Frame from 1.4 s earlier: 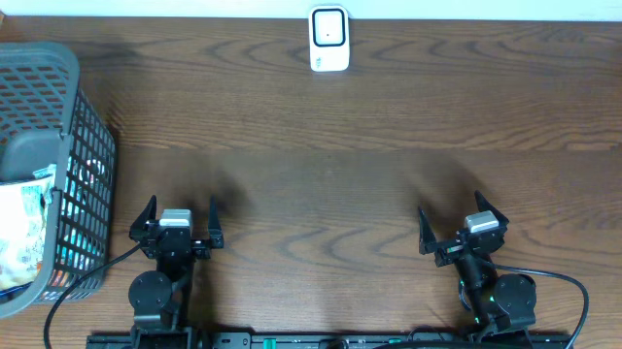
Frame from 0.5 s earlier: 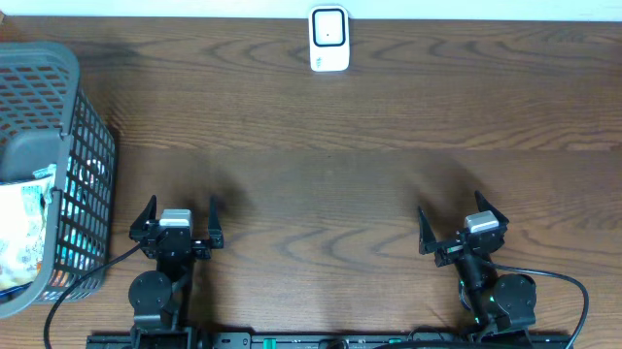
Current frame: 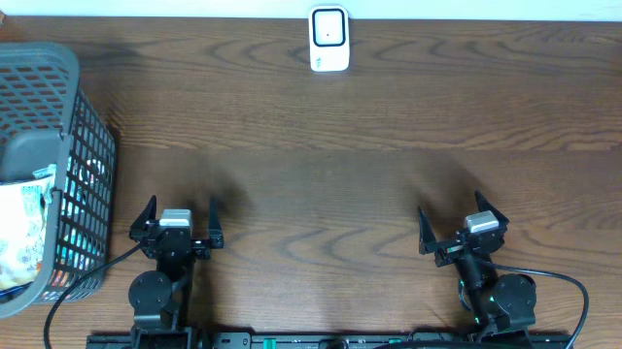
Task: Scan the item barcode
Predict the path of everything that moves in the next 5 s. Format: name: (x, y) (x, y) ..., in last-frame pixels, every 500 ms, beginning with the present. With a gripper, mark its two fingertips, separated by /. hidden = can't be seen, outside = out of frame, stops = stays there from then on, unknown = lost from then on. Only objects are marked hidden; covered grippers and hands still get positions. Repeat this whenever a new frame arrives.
white snack bag with blue edges: (17, 238) (17, 238) (17, 238) (17, 238) (17, 238) (17, 238) (17, 238) (17, 238) (17, 238) (19, 233) (25, 199)
robot's left gripper: (157, 197)/(211, 199) (157, 197)/(211, 199) (162, 196)/(215, 200) (173, 179)/(230, 197) (116, 121)/(186, 127) outside/(11, 33) outside outside/(38, 163) (16, 208)/(57, 178) (25, 193)/(29, 190) outside

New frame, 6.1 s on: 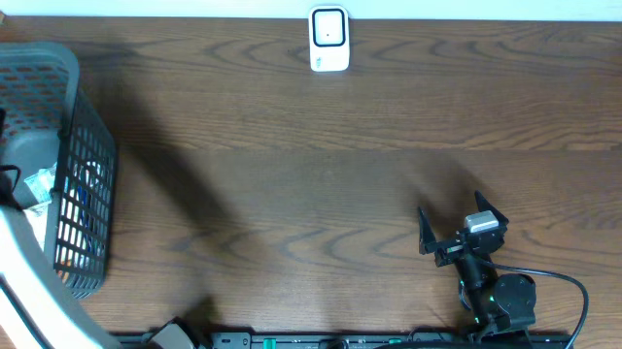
white snack bag with blue edges: (29, 239) (29, 239) (29, 239) (29, 239) (29, 239) (29, 239) (29, 239) (27, 233) (15, 135) (224, 80) (323, 133)
robot's left gripper: outside (35, 221)/(60, 182) (52, 204)/(53, 202) outside/(22, 164) outside/(13, 228) (19, 271)/(30, 223) (26, 253)/(39, 209) (29, 221)/(30, 218) outside (278, 78)/(282, 77) (317, 128)/(339, 128)

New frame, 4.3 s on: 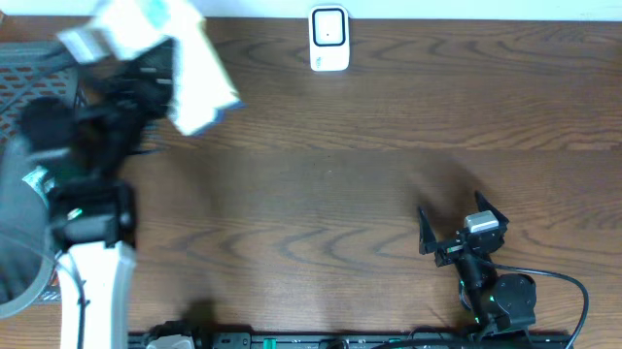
white snack bag with blue edges: (173, 56) (325, 127) (319, 143) stops
light teal wipes packet: (47, 180) (47, 180) (47, 180) (47, 180) (47, 180) (47, 180) (47, 180) (49, 181) (51, 182) (41, 181) (21, 162)
robot's left gripper: (188, 45)/(190, 44) (319, 118)/(325, 118) (283, 88)/(315, 87) outside outside (31, 211)/(50, 184) (49, 185)/(50, 183) outside outside/(18, 161) (46, 210)/(64, 174) (56, 194)/(57, 192)

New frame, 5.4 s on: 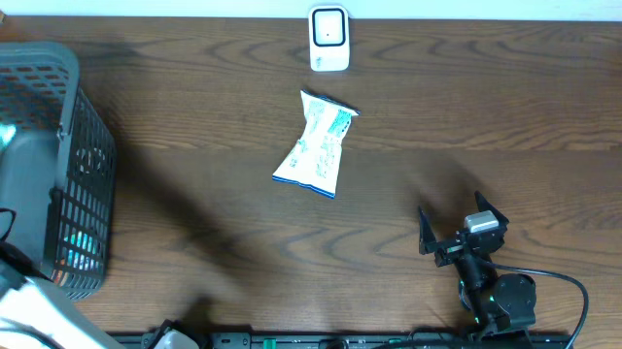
light teal wipes packet: (2, 137) (256, 60) (352, 110) (367, 137) stops
small orange tissue pack: (58, 271) (58, 271) (58, 271) (58, 271) hidden (58, 271) (58, 268) (58, 266) (56, 264) (32, 226) hidden
robot's left gripper: outside (251, 68)/(252, 68) (355, 115)/(364, 114) (265, 45)/(298, 40) outside (8, 287)/(29, 247) (36, 294)/(53, 250) (23, 285)/(42, 241) (45, 301)/(68, 260) (45, 269)/(52, 254) outside

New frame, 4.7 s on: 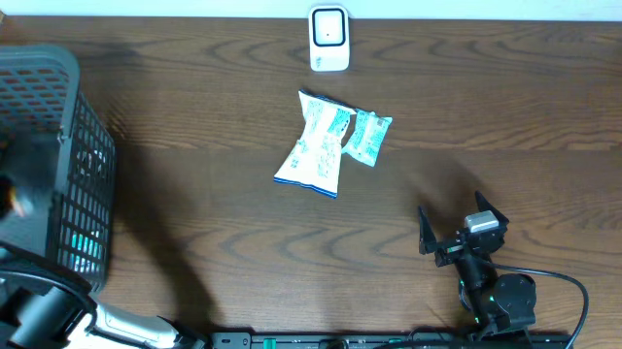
small orange tissue pack: (17, 201) hidden hidden (375, 187) (376, 199) (377, 209) stops
robot's left gripper: (14, 205)/(17, 189) outside (264, 85)/(278, 81) (352, 155)/(376, 155) (307, 102)/(344, 96) outside/(19, 45) (10, 195)/(33, 156) (41, 247)/(61, 207) (58, 262)/(81, 222) (68, 258)/(92, 221) (85, 250)/(87, 247)

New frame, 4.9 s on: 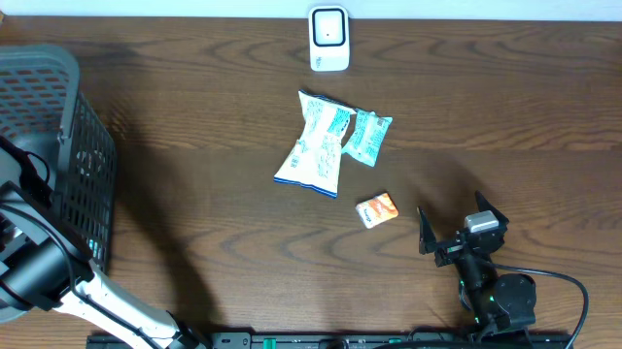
small teal tissue pack: hidden hidden (224, 85) (294, 119) (365, 170) (370, 175) stops
robot's left gripper: (86, 249)/(87, 247) (4, 183)/(6, 179) (103, 79)/(107, 76) (317, 108)/(321, 107) (336, 153)/(373, 151) (195, 58)/(237, 39) outside (2, 180)/(31, 143) (62, 182)/(95, 157) (74, 176)/(112, 158) (65, 172)/(103, 154)

